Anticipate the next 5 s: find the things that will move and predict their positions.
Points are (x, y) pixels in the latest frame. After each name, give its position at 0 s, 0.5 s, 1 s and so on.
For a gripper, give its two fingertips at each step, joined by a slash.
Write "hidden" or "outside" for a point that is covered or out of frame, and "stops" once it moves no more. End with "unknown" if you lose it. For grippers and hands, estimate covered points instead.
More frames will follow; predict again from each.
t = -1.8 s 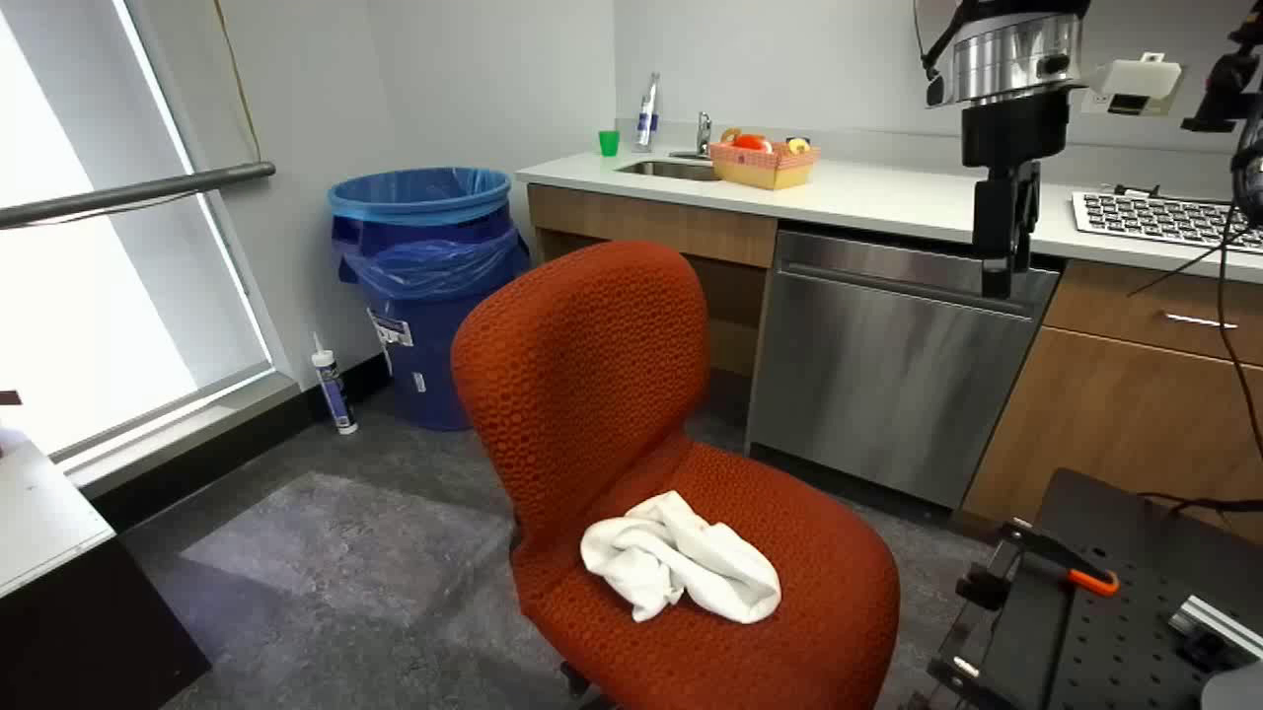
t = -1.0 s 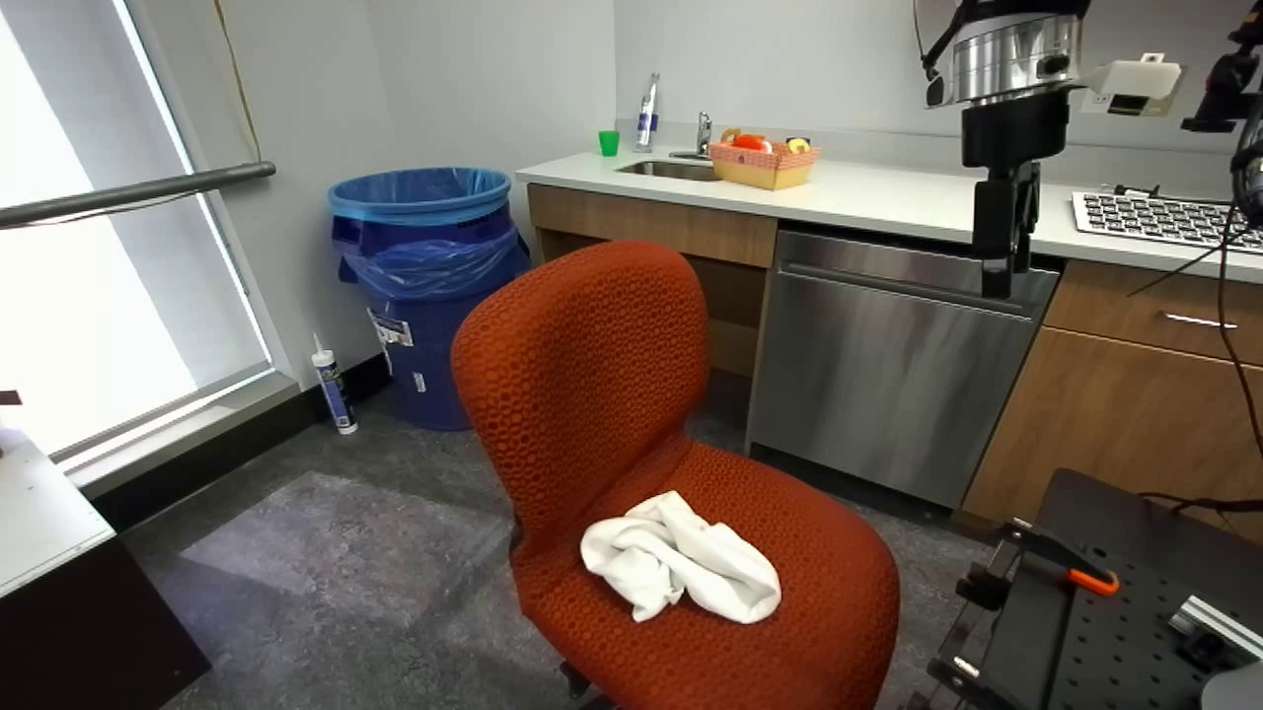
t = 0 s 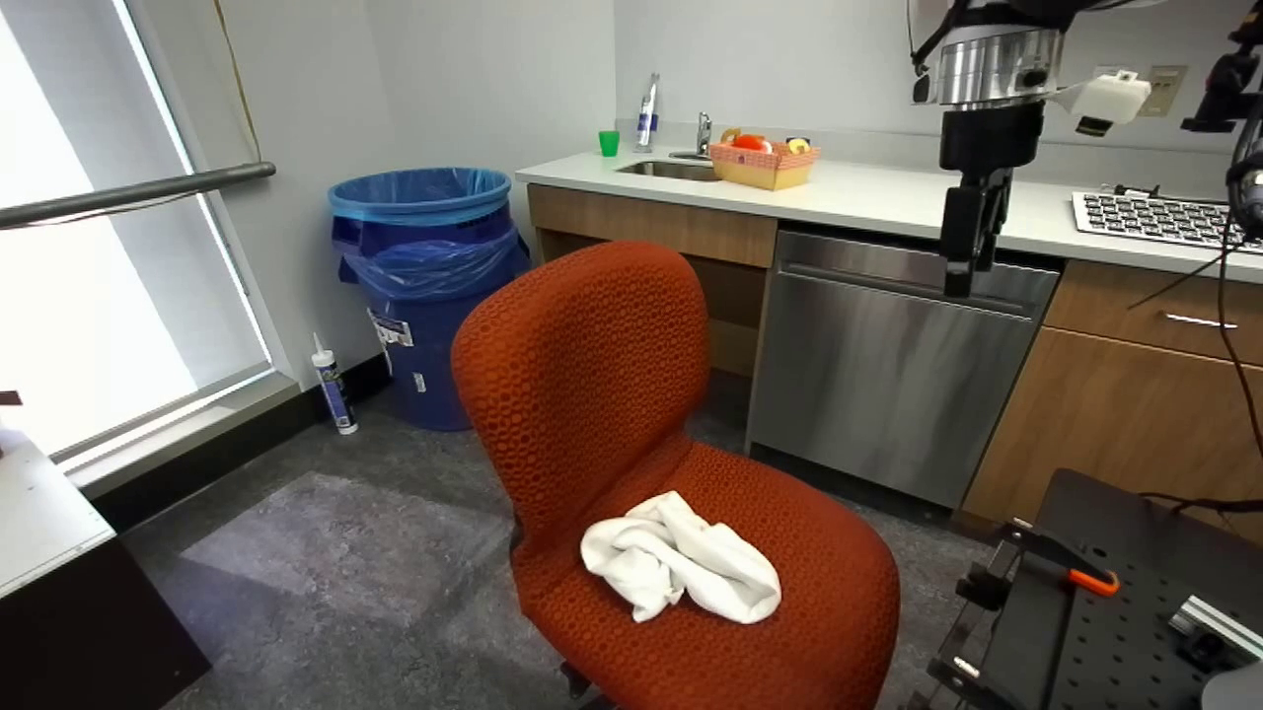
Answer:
gripper: (979, 267)/(958, 293) (870, 293)/(844, 322) (783, 356)/(757, 391) (737, 408)/(711, 444) (711, 446)/(686, 484) (711, 450)/(685, 488) (711, 450)/(685, 488) (708, 464)/(684, 502) (684, 518)/(660, 558) (661, 539)/(646, 563) (649, 542)/(648, 544)

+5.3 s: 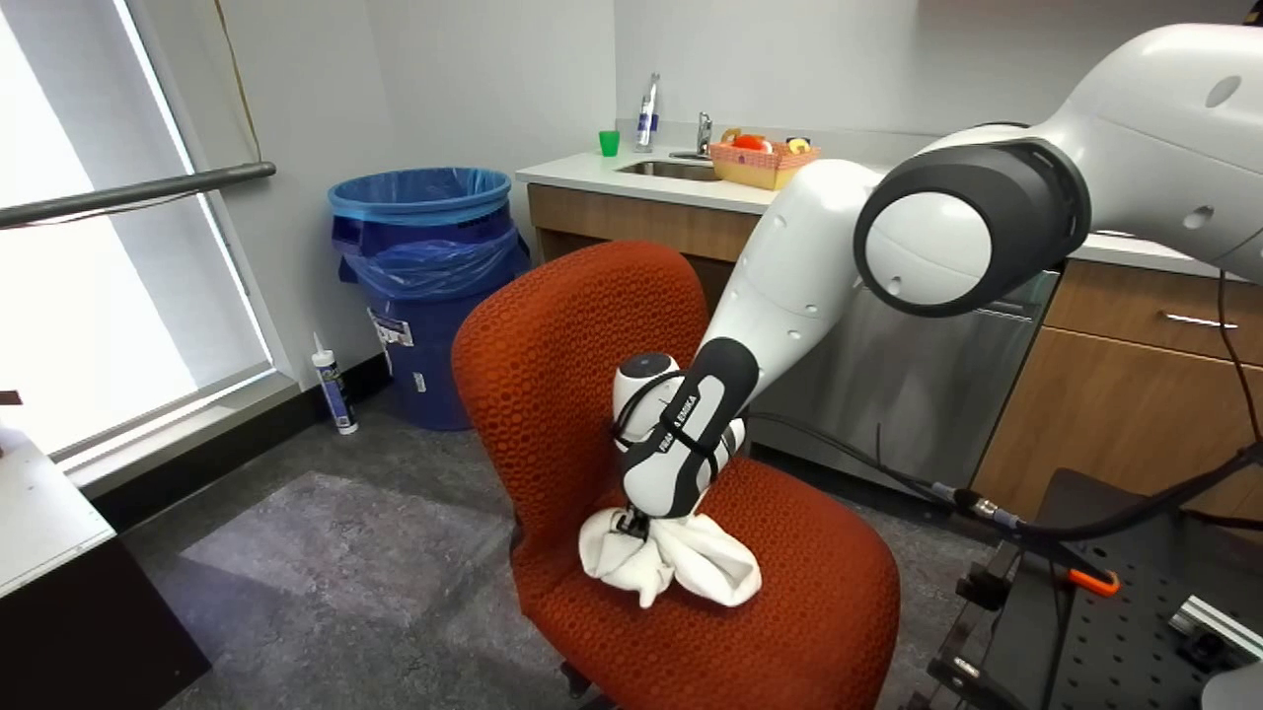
white towel: (667, 554) (661, 521) (656, 488) (646, 448) (633, 402) (620, 356) (619, 292) (650, 267) (680, 267) (677, 273) (664, 275)
orange swivel chair: (659, 497) (661, 497) (662, 497) (666, 498) (670, 499) (675, 501) (679, 501) stops
gripper: (647, 533)/(646, 534) (630, 487)/(629, 488) (629, 454)/(628, 455) (615, 396)/(615, 397) (605, 354)/(604, 355) (601, 311)/(600, 312) (606, 240)/(605, 241) (660, 220)/(659, 220) (697, 237)/(684, 240) (706, 241)/(666, 254) (691, 239)/(649, 254)

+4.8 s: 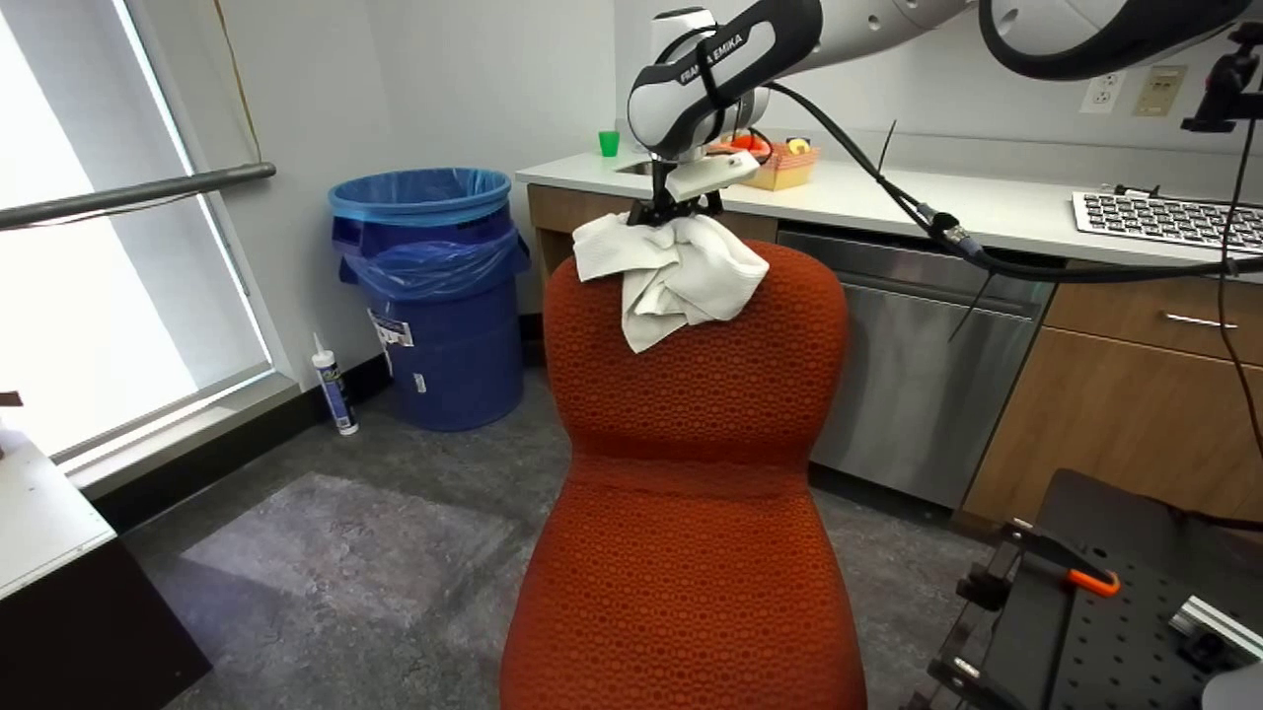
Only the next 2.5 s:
white towel: (669, 274) (656, 275) (644, 277) stops
gripper: (699, 239)/(657, 255) (681, 240)/(640, 255) (664, 236)/(624, 253) (663, 236)/(623, 253) (660, 232)/(620, 249) (648, 232)/(608, 247)

